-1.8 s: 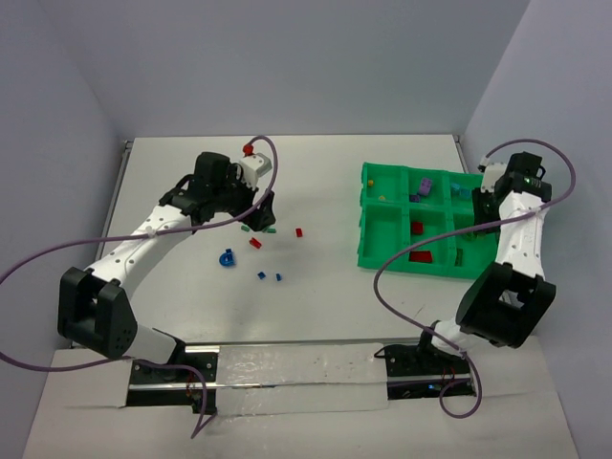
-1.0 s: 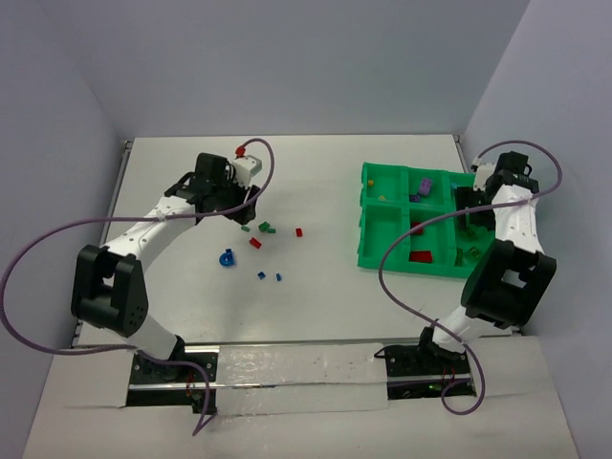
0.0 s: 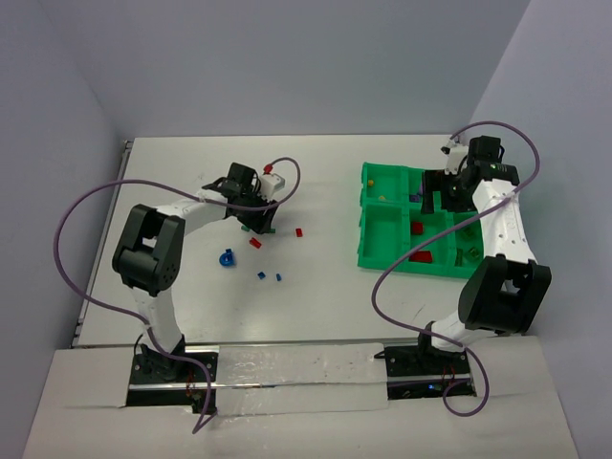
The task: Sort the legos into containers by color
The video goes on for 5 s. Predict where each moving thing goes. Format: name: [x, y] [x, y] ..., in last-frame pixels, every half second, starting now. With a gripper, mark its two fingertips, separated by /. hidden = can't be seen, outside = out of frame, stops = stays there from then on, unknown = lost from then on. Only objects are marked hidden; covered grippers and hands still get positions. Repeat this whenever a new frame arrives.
green square lego: hidden hidden hidden [286, 206] [291, 214] hidden hidden [356, 218] hidden hidden [468, 234]
robot's left gripper: [258, 222]/[270, 231] [261, 223]/[267, 227] [263, 223]/[266, 226] [281, 204]/[284, 207] [292, 220]/[295, 224] [297, 224]/[299, 229] [296, 223]/[299, 230] [258, 204]/[277, 226] [259, 211]/[278, 231] [260, 207]/[279, 227] [255, 204]/[274, 224]
robot's right gripper: [423, 212]/[454, 210] [422, 212]/[453, 210] [397, 203]/[423, 204] [352, 208]/[362, 216] [310, 214]/[316, 219] [298, 223]/[301, 227] [298, 227]/[298, 227] [357, 215]/[357, 215] [461, 222]/[463, 222] [481, 236]/[485, 236] [475, 230]/[491, 230]

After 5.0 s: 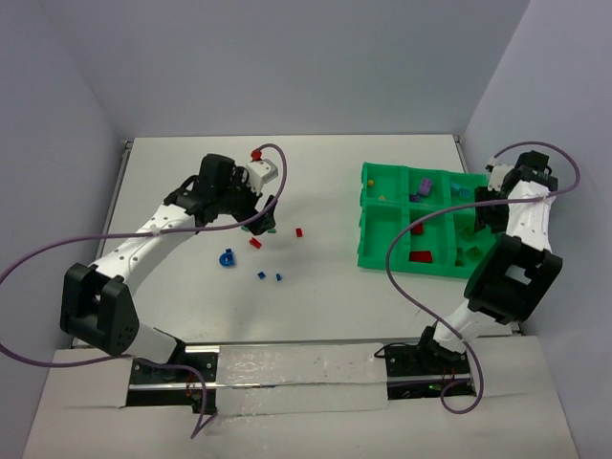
robot's left gripper: [255, 204]/[275, 224] [253, 224]/[266, 242] [266, 222]/[268, 240] [270, 224]/[270, 234] [271, 227]/[271, 234] [273, 228]/[273, 230] [288, 223]/[288, 225] [300, 225]/[300, 227] [304, 225]/[305, 227] stops
robot's right gripper: [475, 231]/[491, 231] [421, 212]/[450, 210] [410, 210]/[438, 209] [410, 212]/[438, 211] [410, 214]/[437, 213] [407, 212]/[434, 212] [354, 213]/[368, 221] [309, 217]/[316, 222] [304, 218]/[306, 223] stops

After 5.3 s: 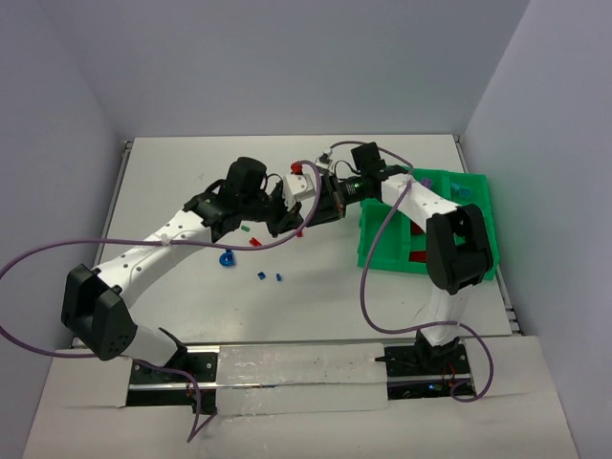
robot's left gripper: [304, 223]/[305, 224] [277, 197]/[292, 223] [249, 196]/[269, 215] [248, 188]/[271, 203] [233, 186]/[258, 199] [221, 195]/[241, 203] [222, 215]/[241, 222] [236, 226]/[253, 232] [239, 227]/[252, 232] [245, 228]/[253, 231] [253, 221]/[259, 222]
robot's right gripper: [304, 223]/[304, 224] [328, 213]/[328, 213] [431, 204]/[433, 204] [478, 238]/[480, 238] [468, 236]/[485, 237] [444, 221]/[475, 222] [421, 211]/[451, 210] [421, 211]/[451, 210] [420, 211]/[450, 211] [418, 213]/[448, 213] [404, 206]/[432, 204]

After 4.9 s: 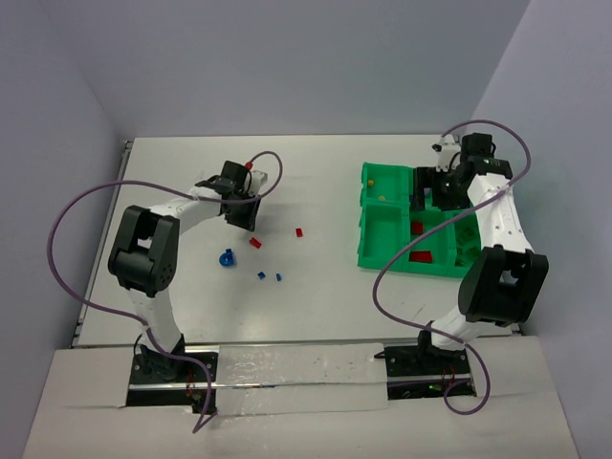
small green lego: hidden hidden [288, 196] [285, 198] hidden hidden hidden [294, 209] hidden hidden hidden
robot's left gripper: [248, 227]/[254, 229] [285, 185]/[288, 184] [287, 197]/[286, 193] [285, 199]/[284, 194] [285, 200]/[284, 195] [285, 200]/[284, 195] [285, 203]/[285, 197] [264, 187]/[268, 171] [236, 192]/[258, 191] [231, 196]/[256, 203] [224, 193]/[251, 202]
robot's right gripper: [410, 209]/[440, 209] [360, 185]/[383, 177] [302, 193]/[314, 177] [289, 203]/[295, 189] [283, 209]/[287, 196] [280, 208]/[283, 198] [283, 203]/[283, 201] [304, 213]/[305, 211] [432, 218]/[435, 218] [469, 240]/[471, 240] [460, 243]/[480, 242]

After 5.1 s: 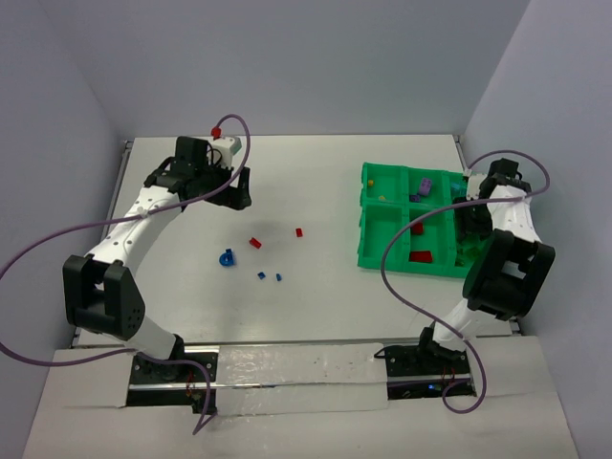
robot's left gripper: [224, 194]/[250, 202] [193, 191]/[221, 190] [189, 194]/[217, 192] [189, 194]/[217, 192] [190, 195]/[218, 192] [192, 196]/[220, 194] [194, 197]/[221, 195] [194, 198]/[221, 196] [195, 198]/[222, 196] [216, 195]/[241, 202] [238, 206]/[261, 217]
robot's right gripper: [460, 240]/[480, 238] [343, 191]/[359, 185] [297, 230]/[310, 226] [287, 233]/[300, 230] [291, 232]/[302, 228] [296, 233]/[305, 230] [297, 227]/[306, 223] [299, 232]/[308, 228] [303, 235]/[307, 233] [355, 186]/[359, 184] [421, 227]/[426, 226]

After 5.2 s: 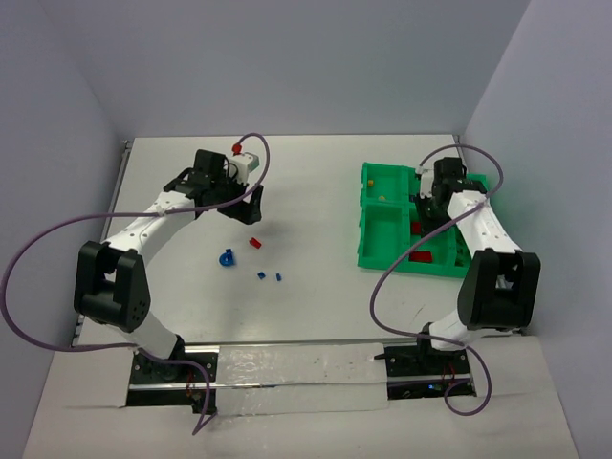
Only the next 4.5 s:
red oblong lego: [255, 243] [255, 243] [255, 243] [255, 243] [255, 243] [255, 243] hidden [270, 231] [286, 218] [297, 217]
robot's left gripper: [237, 207]/[260, 217] [238, 211]/[260, 223] [245, 219]/[266, 233] [244, 225]/[251, 246] [253, 230]/[247, 248] [255, 234]/[250, 247] [257, 241]/[252, 251] [261, 241]/[260, 246] [287, 213]/[288, 218] [296, 216]/[297, 221]
robot's right gripper: [423, 235]/[428, 235] [416, 241]/[441, 237] [411, 220]/[440, 217] [408, 222]/[437, 220] [408, 224]/[437, 221] [406, 225]/[435, 224] [403, 226]/[433, 224] [373, 215]/[398, 218] [320, 204]/[334, 208] [297, 214]/[304, 218]

